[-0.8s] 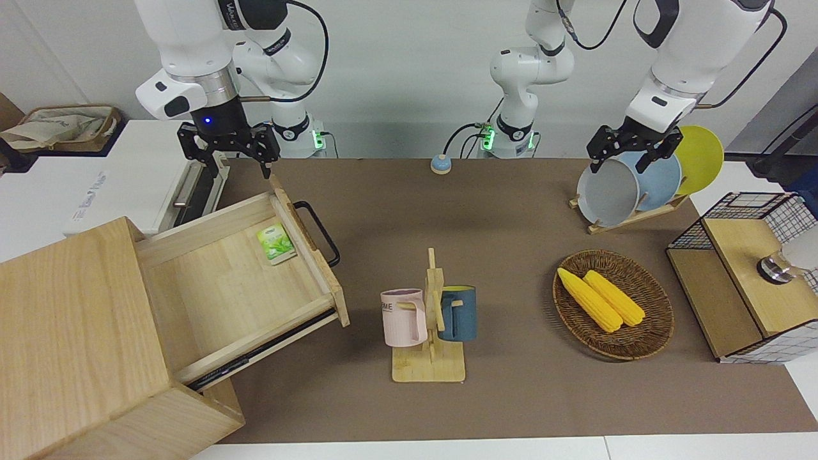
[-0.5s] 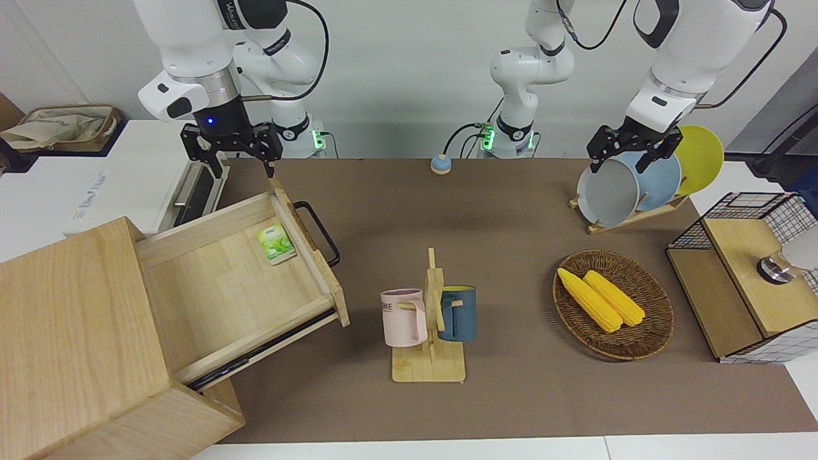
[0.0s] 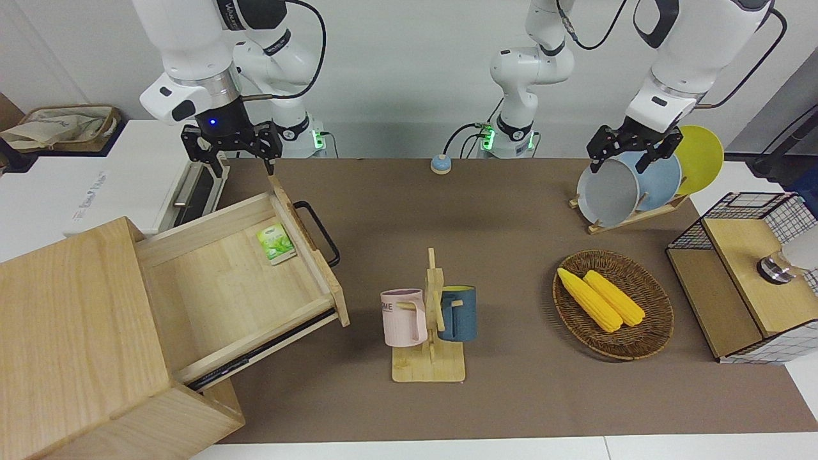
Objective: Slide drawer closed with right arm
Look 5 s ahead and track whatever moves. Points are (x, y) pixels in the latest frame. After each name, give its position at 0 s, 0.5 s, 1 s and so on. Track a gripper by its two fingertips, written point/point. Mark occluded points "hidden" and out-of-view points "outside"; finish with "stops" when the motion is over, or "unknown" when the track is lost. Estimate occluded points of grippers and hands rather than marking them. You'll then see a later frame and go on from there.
wooden drawer with black handle: (238, 284) (238, 284) (238, 284) (238, 284) (238, 284) (238, 284) (238, 284) (238, 284) (236, 284) (231, 287) (216, 294)
small green box: (276, 243) (276, 243) (276, 243) (276, 243) (276, 243) (276, 243) (276, 243) (276, 243) (275, 244) (269, 246) (254, 253)
left gripper: (219, 176)/(271, 174) (239, 180)/(254, 180) (239, 176)/(247, 176) (238, 173)/(243, 173) (278, 159)/(283, 159) (334, 174)/(339, 173) (353, 204)/(357, 201) (352, 229)/(356, 225) (345, 240)/(349, 236) (335, 248)/(338, 244) (316, 257)/(320, 253)

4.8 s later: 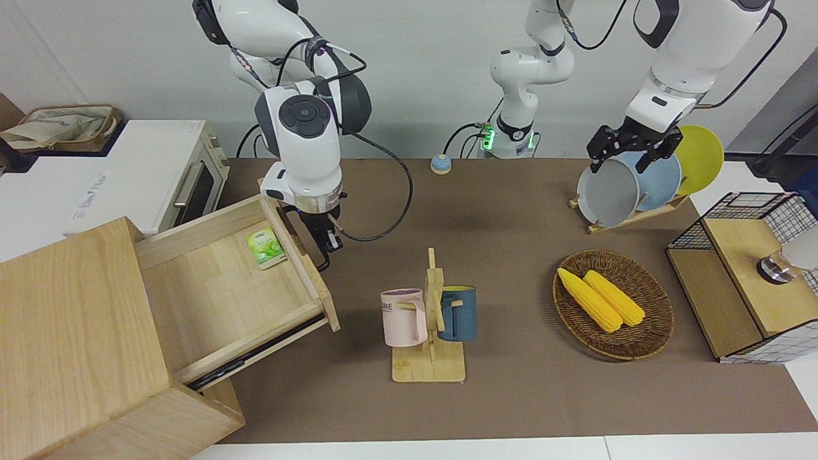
wooden drawer with black handle: (227, 289) (199, 302) (171, 314) (143, 327) (116, 338) (107, 342) stops
small green box: (266, 248) (235, 261) (205, 274) (180, 285) hidden hidden hidden hidden hidden hidden hidden
left gripper: (329, 253)/(332, 249) (297, 262)/(301, 258) (266, 271)/(269, 267) (234, 280)/(238, 276) (201, 284)/(206, 280) (193, 285)/(198, 281) (198, 285)/(203, 282) (224, 283)/(229, 280) (250, 267)/(256, 264) (257, 236)/(265, 234) (264, 205)/(275, 205)

